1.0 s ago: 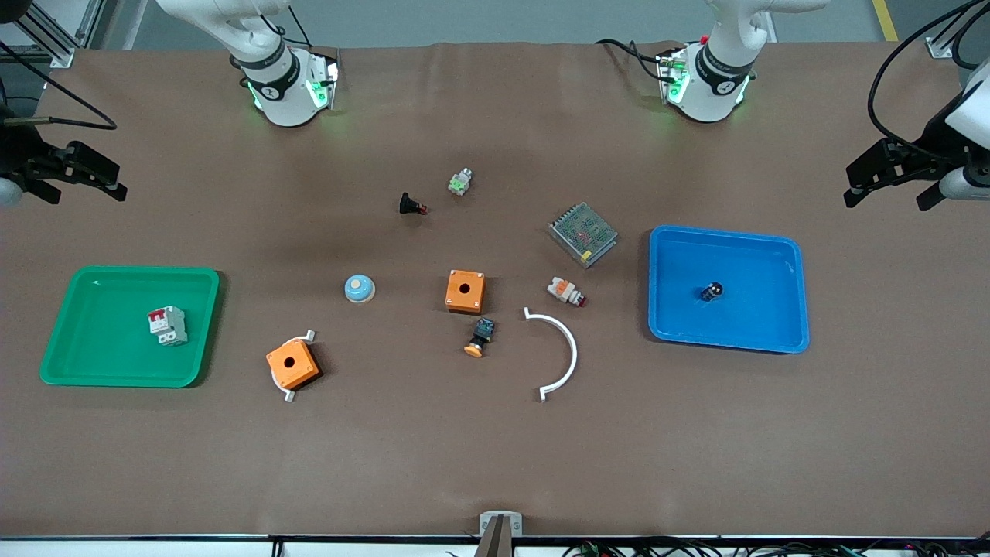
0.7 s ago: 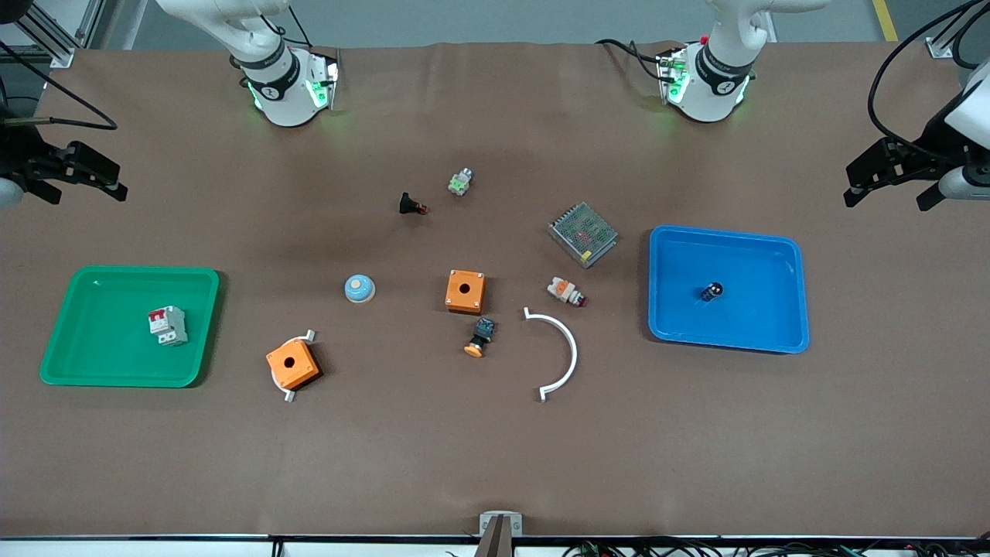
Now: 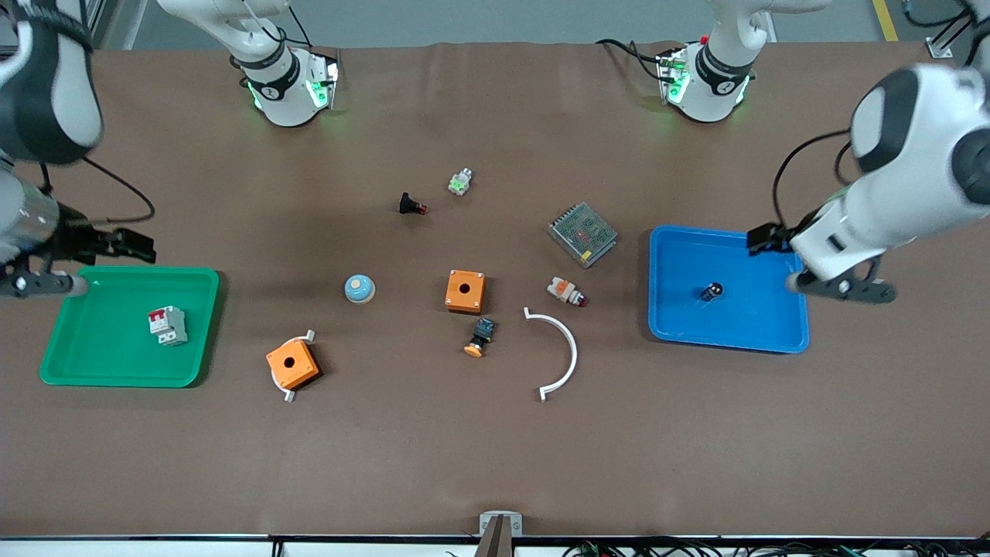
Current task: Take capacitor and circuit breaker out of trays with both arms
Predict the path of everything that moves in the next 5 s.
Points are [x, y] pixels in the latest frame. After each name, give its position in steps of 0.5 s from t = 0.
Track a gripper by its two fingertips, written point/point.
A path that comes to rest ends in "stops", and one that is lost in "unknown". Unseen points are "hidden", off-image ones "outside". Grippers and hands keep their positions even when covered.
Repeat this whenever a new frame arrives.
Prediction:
white and red circuit breaker: [167, 325] [167, 325] [167, 325] [167, 325] [176, 323] [190, 320] [306, 306] [371, 315] [390, 323] stops
small black capacitor: [712, 291] [712, 291] hidden hidden hidden hidden hidden hidden hidden hidden [526, 357]
robot's left gripper: [754, 251]/[808, 258] [711, 300]/[757, 307] [694, 297]/[735, 303] [699, 287]/[724, 292] [706, 297]/[721, 300] [667, 328]/[683, 330] [578, 336]/[594, 335] [530, 346]/[545, 344] [520, 348]/[535, 347] [512, 362]/[544, 360] [575, 378]/[622, 369]
robot's right gripper: [96, 259]/[152, 257] [98, 308]/[147, 300] [135, 320]/[177, 310] [147, 328]/[177, 319] [154, 328]/[172, 322] [175, 321]/[195, 317] [296, 306]/[315, 307] [364, 313]/[382, 317] [381, 322]/[397, 326] [361, 324]/[400, 333] [275, 306]/[324, 314]

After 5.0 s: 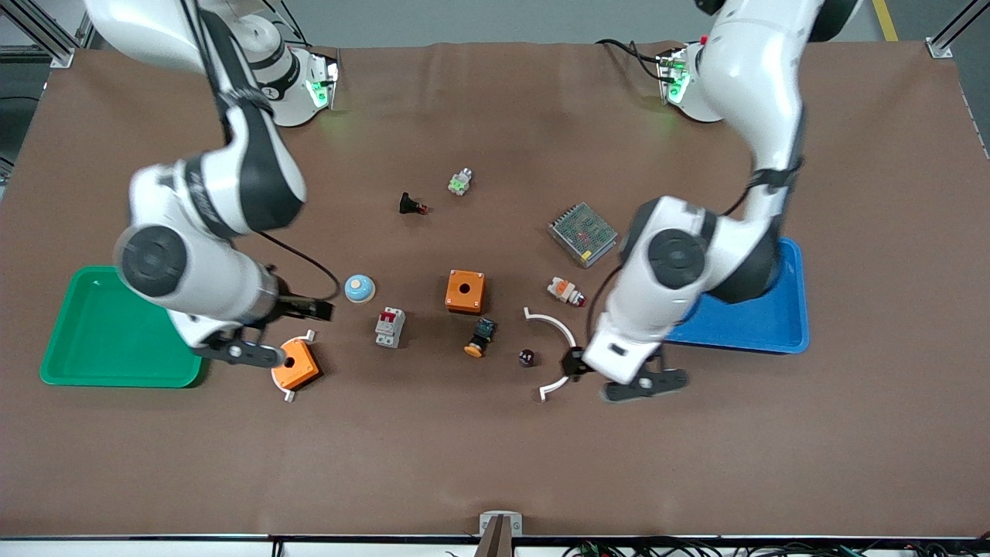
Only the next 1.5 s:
robot's left gripper: [575, 378]/[622, 369] [697, 345]/[752, 339] [789, 273]/[849, 271] [784, 213]/[844, 213]
robot's right gripper: [275, 306]/[324, 314] [130, 279]/[187, 279] [59, 223]/[119, 221] [58, 199]/[119, 196]

